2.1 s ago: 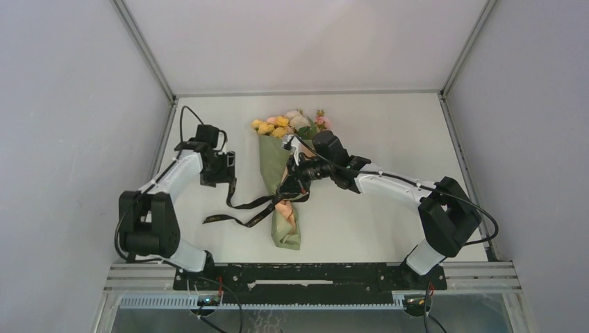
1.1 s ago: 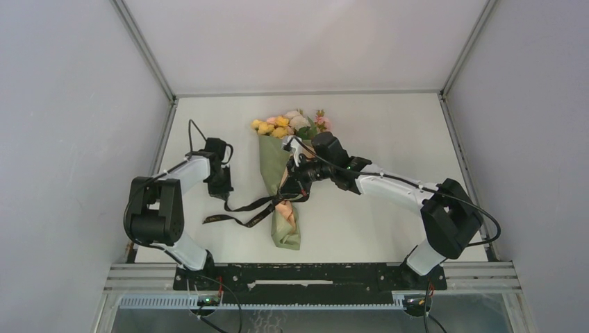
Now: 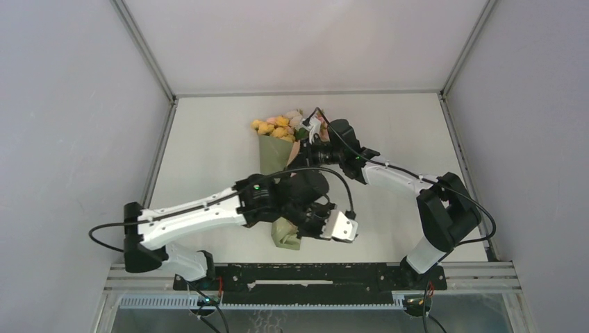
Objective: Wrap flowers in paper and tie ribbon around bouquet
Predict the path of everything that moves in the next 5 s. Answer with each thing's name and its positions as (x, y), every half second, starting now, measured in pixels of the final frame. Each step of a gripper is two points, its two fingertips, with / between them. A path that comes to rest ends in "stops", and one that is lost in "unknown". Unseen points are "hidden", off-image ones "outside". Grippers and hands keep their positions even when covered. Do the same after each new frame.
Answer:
robot's left gripper: (330, 236)/(330, 236) (349, 220)/(343, 240) (290, 180)/(294, 189) (278, 185)/(287, 196) (287, 188)/(287, 188) (286, 186)/(286, 186) (285, 186)/(285, 186) (284, 185)/(284, 185) (283, 182)/(283, 182) (283, 182)/(283, 182) (278, 181)/(278, 181)
robot's right gripper: (286, 169)/(286, 169) (289, 171)/(289, 171) (289, 172)/(289, 172) (281, 181)/(281, 181) (284, 181)/(287, 180) (301, 186)/(306, 183) (296, 193)/(301, 188) (298, 194)/(298, 194) (299, 194)/(299, 194) (307, 188)/(307, 188) (296, 200)/(296, 200)

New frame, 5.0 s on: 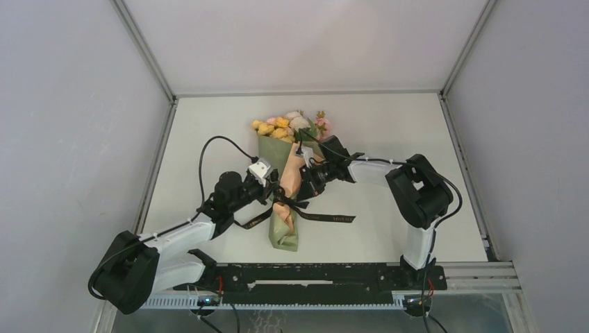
robot's right gripper: (296, 200)/(296, 200) (293, 204)/(295, 203) (291, 203)/(293, 201) (293, 201)/(297, 197) (296, 197)/(296, 197) (285, 220)/(289, 215) (300, 192)/(307, 185) (297, 195)/(298, 195) (289, 199)/(289, 199) (282, 203)/(283, 201) (280, 206)/(281, 202)

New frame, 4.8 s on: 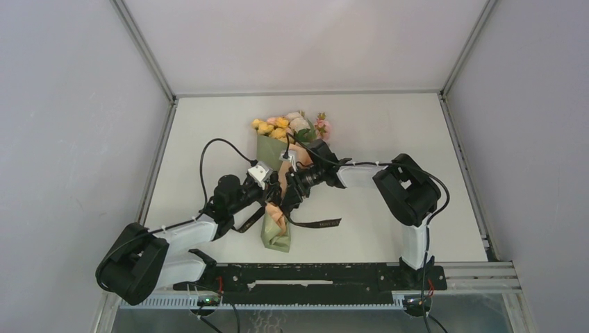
robot's left gripper: (279, 182)/(279, 182) (279, 182)/(279, 182) (278, 182)/(278, 182) (269, 176)/(276, 181) (258, 177)/(265, 181) (282, 190)/(284, 203) (289, 182)/(288, 193) (291, 189)/(291, 189) stops
robot's right gripper: (280, 206)/(282, 202) (282, 207)/(282, 207) (290, 195)/(290, 195) (292, 190)/(292, 190) (291, 190)/(291, 190) (289, 193)/(289, 193) (290, 193)/(290, 193) (289, 193)/(290, 192) (296, 190)/(297, 189) (288, 197)/(291, 195) (288, 196)/(291, 194)

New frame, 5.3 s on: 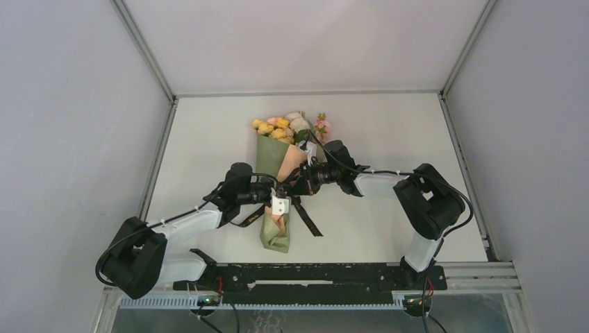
black ribbon: (286, 201) (286, 200) (284, 201) (283, 201) (281, 201) (279, 201) (278, 201) (276, 199) stops
robot's left gripper: (291, 186)/(291, 186) (285, 181)/(287, 189) (282, 175)/(290, 180) (291, 172)/(297, 177) (288, 169)/(288, 169) (263, 173)/(263, 173) (250, 196)/(250, 196) (247, 195)/(247, 195) (249, 196)/(249, 196) (245, 192)/(245, 192) (251, 179)/(251, 179)
robot's right gripper: (289, 193)/(289, 193) (290, 194)/(290, 194) (291, 196)/(291, 196) (292, 196)/(292, 196) (292, 191)/(292, 191) (291, 191)/(291, 191) (294, 189)/(294, 189) (305, 194)/(305, 194) (315, 199)/(315, 199) stops

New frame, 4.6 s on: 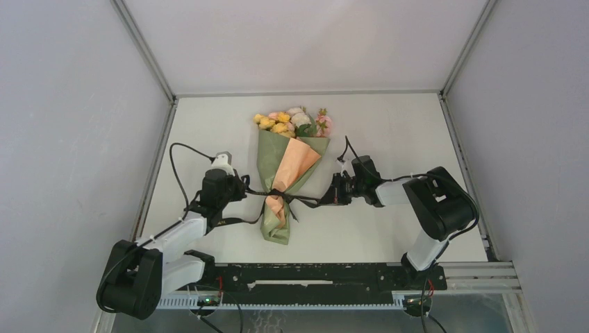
robot's left gripper: (244, 185)/(244, 185) (252, 179)/(252, 179) (253, 186)/(253, 186) (254, 188)/(254, 188) (254, 188)/(254, 188) (255, 185)/(255, 185) (255, 185)/(255, 185) (255, 185)/(255, 185) (255, 185)/(255, 185) (255, 174)/(255, 174) (264, 155)/(264, 155)
robot's right gripper: (320, 202)/(320, 202) (312, 191)/(314, 191) (299, 208)/(305, 205) (292, 208)/(297, 205) (291, 204)/(291, 204) (299, 235)/(299, 235) (309, 220)/(316, 215) (302, 200)/(312, 193) (297, 198)/(301, 194) (301, 201)/(301, 201) (303, 224)/(303, 224)

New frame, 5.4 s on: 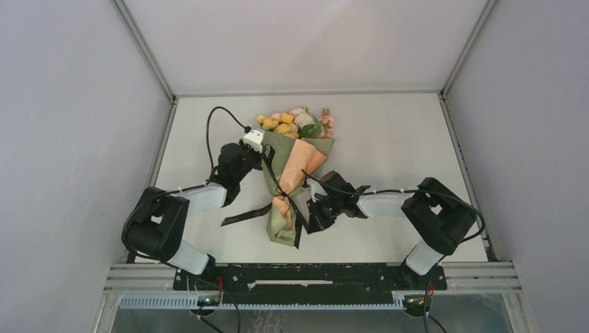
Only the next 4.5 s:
robot's left gripper: (265, 147)/(265, 147) (274, 156)/(274, 156) (272, 166)/(279, 174) (289, 182)/(295, 191) (298, 177)/(302, 182) (302, 185)/(302, 185) (296, 179)/(296, 179) (290, 177)/(290, 177) (285, 170)/(285, 170) (283, 173)/(283, 173)
robot's right gripper: (308, 232)/(308, 232) (319, 225)/(319, 225) (304, 194)/(304, 194) (303, 188)/(303, 188) (302, 185)/(302, 185) (300, 186)/(302, 184) (298, 212)/(306, 204) (287, 194)/(293, 190) (289, 194)/(289, 193) (290, 201)/(295, 198)

